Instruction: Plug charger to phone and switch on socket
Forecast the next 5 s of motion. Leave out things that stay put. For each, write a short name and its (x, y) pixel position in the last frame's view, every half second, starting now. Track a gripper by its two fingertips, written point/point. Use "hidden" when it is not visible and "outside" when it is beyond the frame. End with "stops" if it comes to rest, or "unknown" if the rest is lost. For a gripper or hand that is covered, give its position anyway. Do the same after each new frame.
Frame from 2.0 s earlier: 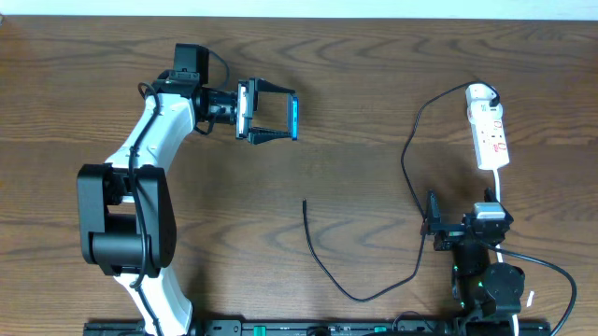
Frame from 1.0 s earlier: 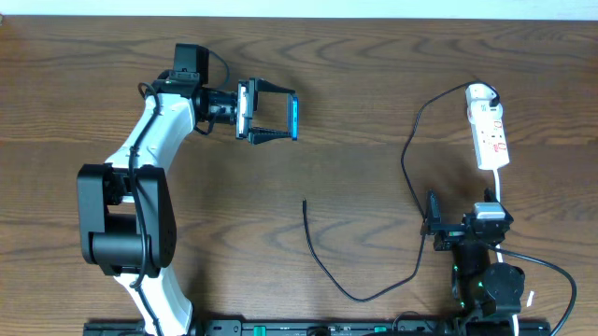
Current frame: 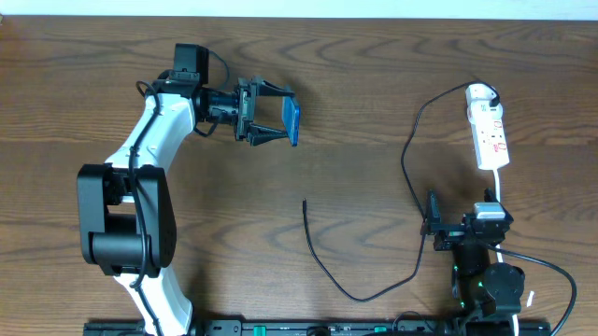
blue-screen smartphone: (291, 117) (290, 103) (289, 98) (289, 95) (289, 91) (288, 89) (285, 85) (286, 81) (295, 77) (298, 71) (295, 67)
robot's left gripper: (288, 129)/(293, 96) (286, 118)/(293, 89) (286, 105)/(293, 79) (285, 103)/(292, 78) (284, 103)/(291, 77) (284, 101)/(291, 75) (280, 96)/(288, 71) (275, 92)/(284, 66) (293, 93)/(305, 67) (290, 81)/(301, 55) (288, 81)/(298, 52)
robot's right gripper: (432, 192)/(484, 190) (432, 192)/(484, 190) (435, 192)/(487, 190) (436, 188)/(489, 185) (426, 188)/(477, 178) (430, 180)/(483, 168) (414, 126)/(462, 117) (382, 111)/(419, 102) (351, 127)/(382, 107) (350, 125)/(382, 104) (350, 118)/(382, 101)

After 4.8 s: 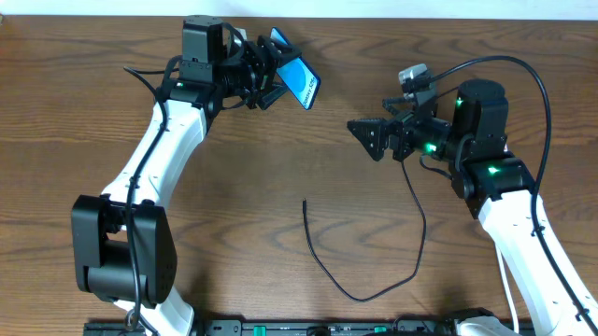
blue-screen smartphone: (295, 68) (295, 66) (307, 70) (319, 72) (326, 71) (333, 73) (339, 76) (342, 78) (342, 78) (345, 79) (348, 79)
robot's left gripper: (288, 81)/(299, 53) (288, 80)/(296, 49) (303, 88)/(313, 57) (315, 86)/(326, 55) (318, 87)/(330, 57) (326, 91)/(339, 60) (327, 91)/(340, 60) (332, 94)/(346, 64) (332, 95)/(346, 64) (336, 97)/(350, 67) (337, 97)/(351, 67)
robot's right gripper: (350, 124)/(382, 103) (347, 112)/(376, 99) (328, 117)/(362, 102) (330, 113)/(363, 100) (331, 108)/(363, 94) (327, 106)/(360, 94) (327, 105)/(355, 96) stops

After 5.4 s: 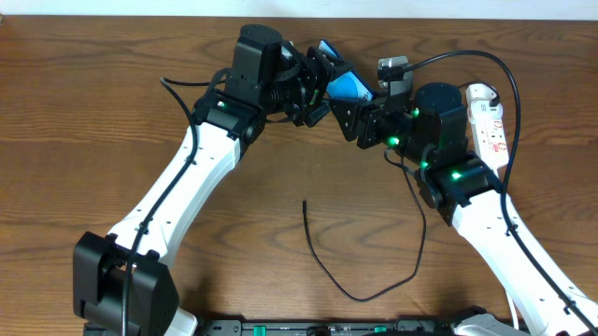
blue-screen smartphone: (348, 79) (348, 80) (348, 81) (349, 82) (348, 82) (348, 83) (350, 81) (361, 75) (370, 71) (361, 67) (357, 63)
robot's left gripper: (337, 97)/(351, 67) (337, 97)/(351, 67) (337, 97)/(351, 67) (337, 97)/(351, 67) (336, 98)/(350, 67) (336, 99)/(351, 64) (335, 100)/(352, 62) (328, 98)/(343, 59) (313, 91)/(326, 53) (300, 86)/(310, 48) (297, 82)/(306, 48)
robot's right gripper: (331, 101)/(355, 95) (335, 100)/(352, 96) (338, 100)/(349, 97) (342, 98)/(348, 97) (347, 97)/(347, 97) (347, 97)/(347, 97) (348, 97)/(348, 97) (365, 86)/(365, 86) (372, 83)/(372, 83) (366, 79)/(366, 79) (362, 75)/(362, 75)

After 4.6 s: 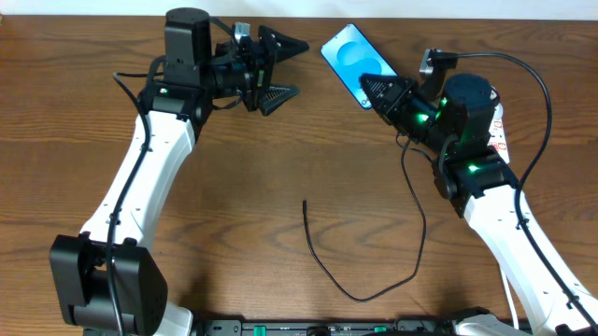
blue-screen smartphone: (359, 66) (356, 62) (346, 60) (341, 61) (329, 68) (324, 70) (321, 71) stops
robot's left gripper: (298, 86)/(308, 47) (295, 81)/(305, 47) (290, 80)/(302, 39) (290, 70)/(301, 31) (290, 69)/(301, 30) (294, 69)/(304, 28) (302, 66)/(312, 24) (304, 67)/(314, 25) (303, 66)/(313, 23) (305, 56)/(310, 34) (309, 53)/(312, 40)
robot's right gripper: (364, 78)/(364, 78) (361, 72)/(361, 72) (350, 71)/(350, 71) (348, 71)/(348, 71) (335, 77)/(335, 77) (326, 79)/(326, 79) (327, 79)/(327, 79) (322, 80)/(322, 80) (322, 79)/(322, 79) stops

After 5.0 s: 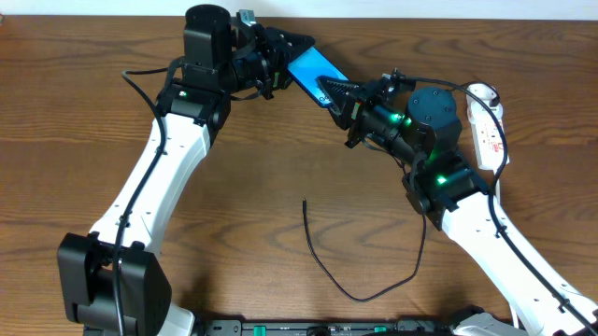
blue-screen smartphone: (317, 72) (316, 72) (307, 69) (284, 62) (258, 59) (219, 70) (205, 76) (196, 76) (196, 76) (196, 76) (182, 74)
robot's left gripper: (309, 53)/(312, 40) (310, 50)/(311, 45) (311, 48)/(311, 46) (307, 47)/(308, 45) (244, 30)/(244, 28) (222, 39)/(222, 38) (208, 42)/(208, 41) (198, 41)/(199, 41) (198, 41)/(198, 40) (198, 40)/(198, 40) (182, 39)/(182, 39)
robot's right gripper: (318, 82)/(318, 82) (318, 81)/(318, 81) (319, 79)/(318, 84) (323, 60)/(315, 98) (326, 68)/(321, 114) (321, 82)/(337, 116) (321, 101)/(349, 126) (316, 89)/(350, 110) (308, 107)/(351, 125) (286, 170)/(331, 173) (278, 191)/(319, 189)

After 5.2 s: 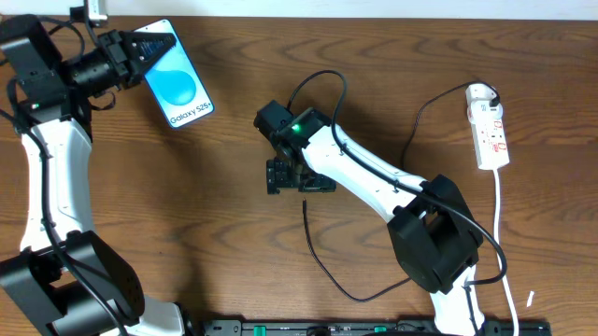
robot's right gripper: (280, 191)/(320, 189) (285, 218)/(326, 214) (282, 222)/(325, 218) (278, 215)/(321, 212) (278, 215)/(321, 212) (280, 216)/(323, 215) (281, 216)/(323, 216) (287, 216)/(318, 216) (295, 216)/(310, 216) (300, 216)/(305, 216) (303, 216)/(303, 216)

